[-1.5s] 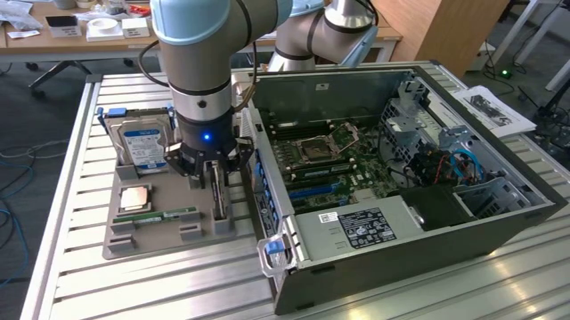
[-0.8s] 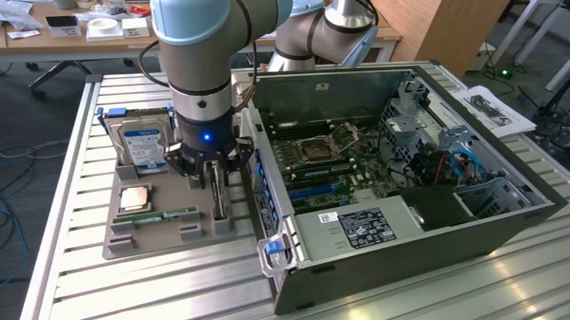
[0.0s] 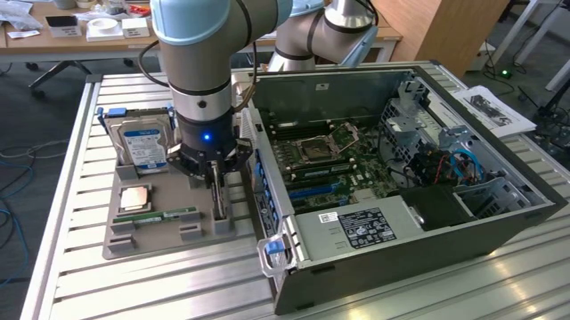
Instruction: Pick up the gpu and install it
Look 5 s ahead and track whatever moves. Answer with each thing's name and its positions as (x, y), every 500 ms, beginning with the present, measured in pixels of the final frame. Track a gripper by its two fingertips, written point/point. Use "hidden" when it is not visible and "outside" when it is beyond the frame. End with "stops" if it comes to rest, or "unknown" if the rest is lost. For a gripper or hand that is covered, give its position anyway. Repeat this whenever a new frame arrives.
graphics card with black cooler: (217, 188) (217, 188) (217, 188) (217, 188) (216, 188) (216, 188) (216, 188) (216, 184) (215, 179) (214, 171) (213, 162)
black two-finger gripper: (210, 188)/(222, 187) (210, 188)/(222, 187) (210, 188)/(221, 187) (210, 188)/(221, 187) (210, 188)/(221, 187) (210, 188)/(221, 187) (210, 188)/(221, 186) (210, 185)/(220, 183) (209, 180)/(220, 178) (208, 172)/(219, 170) (207, 163)/(218, 161)

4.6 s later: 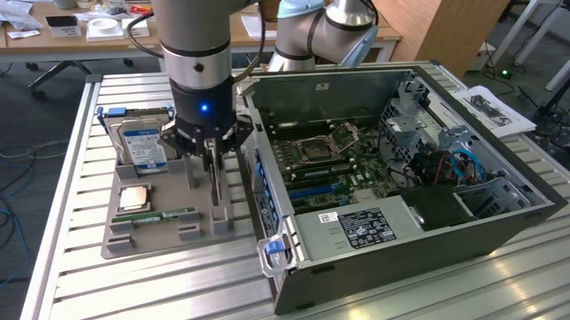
graphics card with black cooler: (214, 170) (213, 160) (212, 150) (211, 139) (210, 129) (208, 119) (208, 112) (207, 107) (207, 104) (207, 104) (211, 104)
black two-finger gripper: (208, 171)/(219, 169) (206, 161)/(218, 159) (205, 151)/(217, 149) (204, 142)/(217, 140) (203, 132)/(216, 130) (201, 123)/(215, 121) (201, 116)/(215, 115) (200, 112)/(214, 110) (199, 109)/(214, 108) (200, 109)/(214, 108) (204, 109)/(218, 107)

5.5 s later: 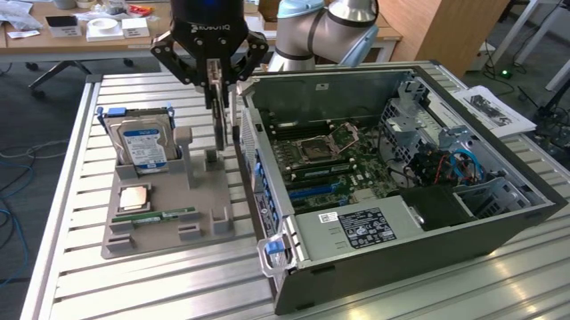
graphics card with black cooler: (217, 103) (227, 102) (237, 102) (251, 101) (282, 100) (293, 100) (303, 98) (311, 98) (320, 97) (330, 96) (338, 94)
black two-finger gripper: (210, 108)/(224, 107) (220, 108)/(234, 106) (230, 107)/(244, 105) (244, 105)/(258, 104) (276, 104)/(289, 102) (287, 102)/(300, 100) (297, 101)/(310, 99) (305, 101)/(318, 99) (314, 100)/(327, 99) (324, 99)/(337, 97) (333, 98)/(345, 97)

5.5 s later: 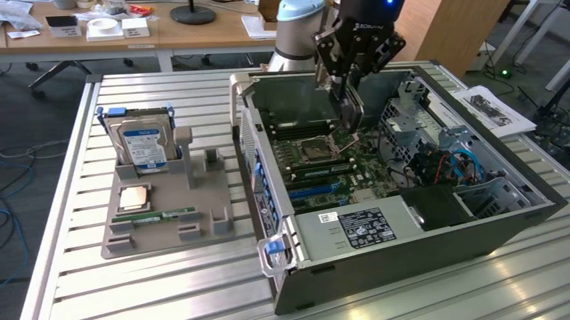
graphics card with black cooler: (346, 92) (354, 92) (362, 91) (367, 91) (371, 91) (376, 91) (380, 90) (383, 90) (388, 90) (394, 90) (398, 89)
black two-finger gripper: (341, 98)/(354, 96) (350, 97)/(362, 96) (358, 97)/(370, 95) (362, 97)/(374, 95) (367, 97)/(379, 95) (371, 97)/(383, 95) (376, 97)/(387, 95) (380, 97)/(391, 95) (385, 97)/(397, 95) (392, 97)/(403, 95) (395, 96)/(407, 94)

